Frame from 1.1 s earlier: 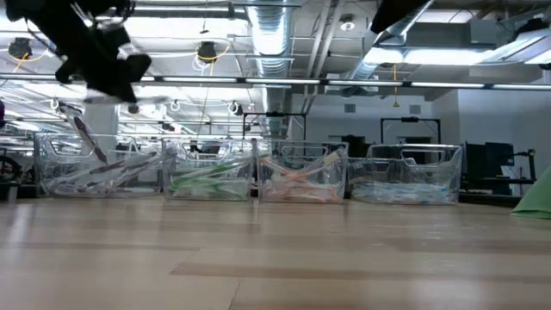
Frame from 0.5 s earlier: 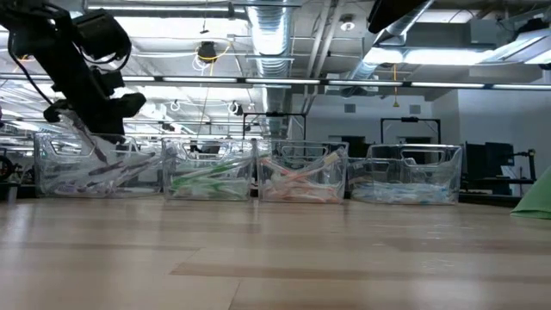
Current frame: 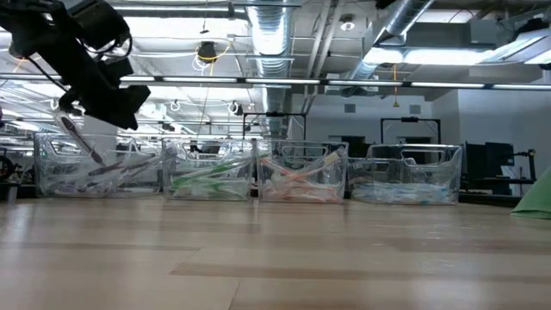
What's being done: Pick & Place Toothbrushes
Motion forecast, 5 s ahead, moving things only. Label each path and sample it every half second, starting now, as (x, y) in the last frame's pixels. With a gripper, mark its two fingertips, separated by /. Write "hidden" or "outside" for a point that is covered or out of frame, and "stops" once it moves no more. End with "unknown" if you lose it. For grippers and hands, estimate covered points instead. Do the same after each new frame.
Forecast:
robot's left gripper: (125, 129)/(133, 129) (148, 105)/(154, 105) (163, 81)/(166, 79) (149, 71)/(150, 68) (141, 57)/(139, 52) (143, 71)/(141, 67) (144, 87)/(142, 83) (141, 87)/(136, 83) (136, 96)/(136, 96) (128, 85)/(128, 85) (129, 59)/(129, 59)
robot's right gripper: (375, 8)/(373, 1) (426, 59)/(428, 60) (432, 105)/(427, 107) (437, 103)/(430, 106) (445, 78)/(436, 82) (481, 56)/(462, 63) (508, 46)/(482, 56) (505, 47)/(480, 58) stops

